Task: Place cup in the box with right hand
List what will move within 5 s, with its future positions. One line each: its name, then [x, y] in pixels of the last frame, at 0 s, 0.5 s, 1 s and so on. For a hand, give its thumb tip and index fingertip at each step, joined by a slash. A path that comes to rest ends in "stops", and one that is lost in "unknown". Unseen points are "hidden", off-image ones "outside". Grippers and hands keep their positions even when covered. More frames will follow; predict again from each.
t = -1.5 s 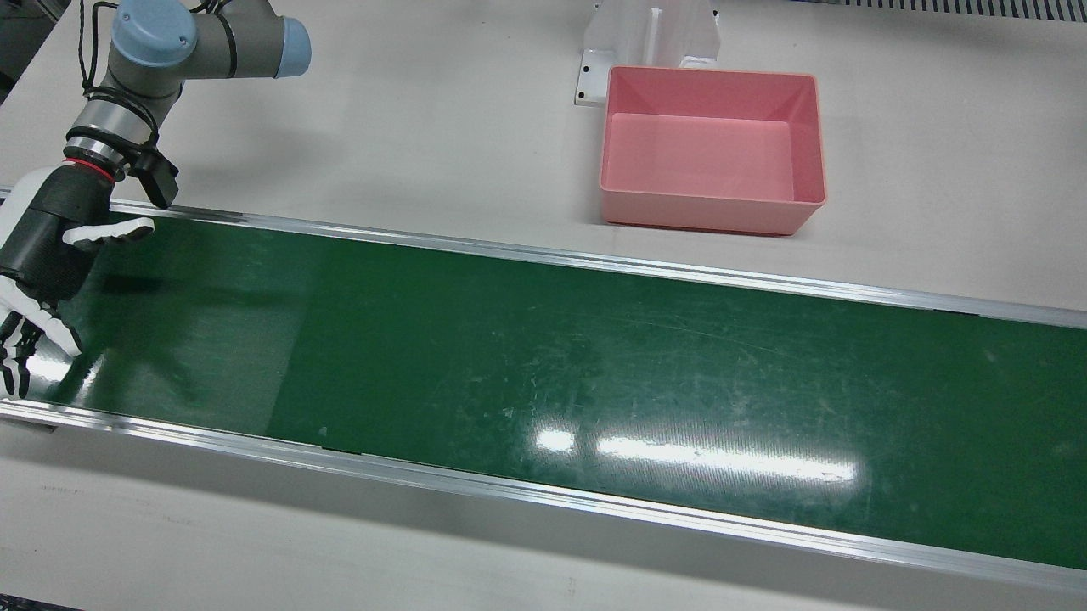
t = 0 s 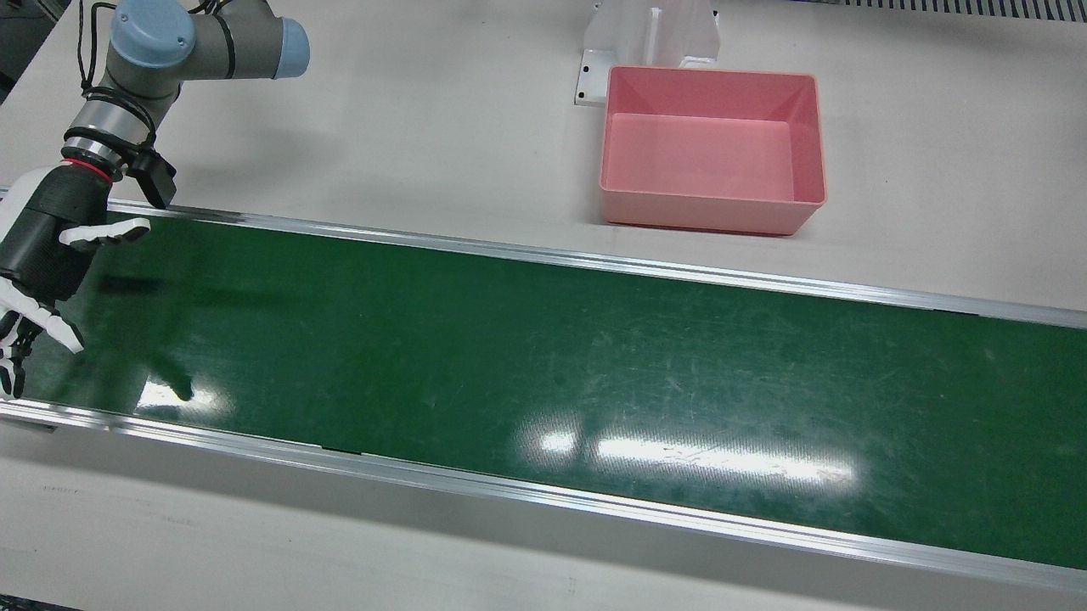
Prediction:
blue plastic cup: hidden hidden hidden hidden [1082, 475] [1042, 468] [988, 458] [935, 449] [875, 440] [815, 430] [755, 421]
five-fingered robot hand: [149, 226]/[82, 350] [143, 226]/[76, 348] [137, 226]/[71, 346] [134, 229]/[71, 345] [131, 232]/[71, 343] [133, 242]/[74, 353] [137, 254]/[77, 367] [141, 265]/[80, 381] [143, 272]/[73, 393] [145, 279]/[65, 406] [147, 283]/[64, 412]

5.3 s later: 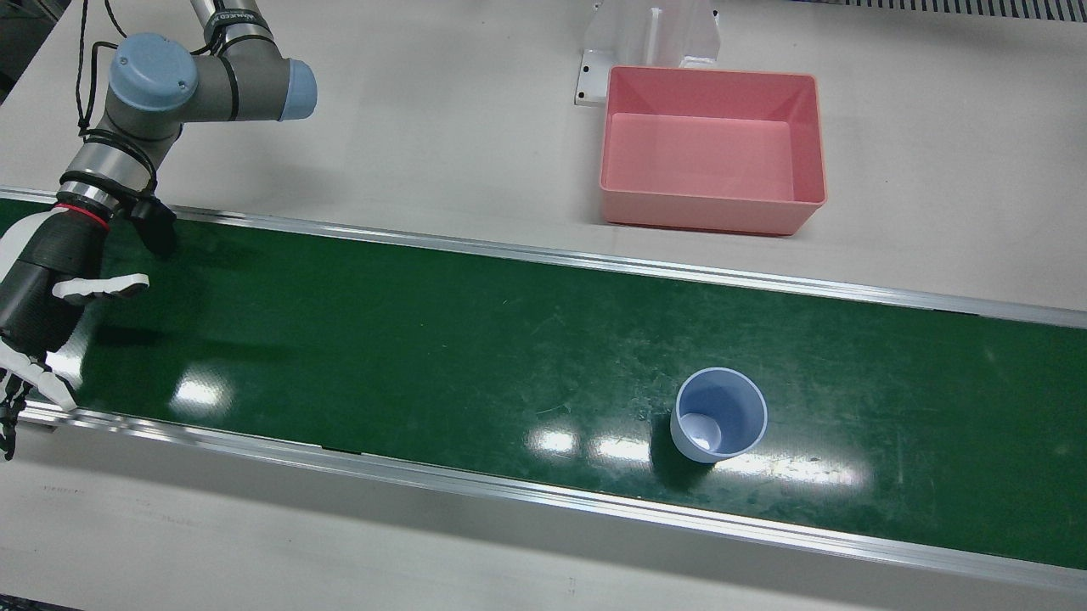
blue plastic cup: [718, 416] [659, 407] [600, 398] [542, 390] [486, 381] [433, 373] [380, 365] [320, 357] [268, 352] [219, 344] [180, 341]
five-fingered robot hand: [148, 282]/[73, 407] [155, 282]/[87, 406] [162, 281]/[101, 404] [172, 276]/[110, 404] [183, 277]/[123, 402] [193, 278]/[136, 400] [197, 279]/[140, 398] [195, 282]/[141, 397] [195, 283]/[141, 397] [194, 288]/[141, 396] [184, 292]/[128, 396]

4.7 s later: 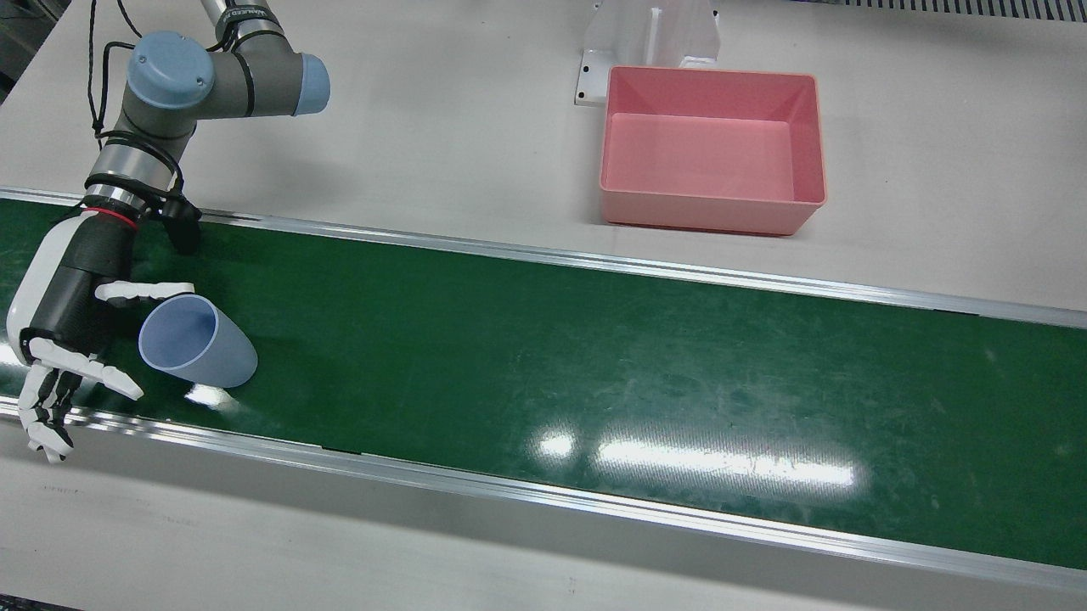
blue plastic cup: [197, 341] [167, 342] [137, 342] [111, 325] [107, 218] [270, 131] [489, 50] [574, 60] [637, 85] [653, 100] [651, 111]
five-fingered robot hand: [194, 290]/[141, 395] [176, 294]/[118, 397] [158, 297]/[95, 399] [144, 280]/[75, 383] [150, 156]/[67, 276] [295, 77]/[250, 179] [488, 12]/[497, 85] [577, 18]/[589, 92] [650, 35]/[655, 116] [619, 31]/[623, 125] [550, 21]/[555, 128]

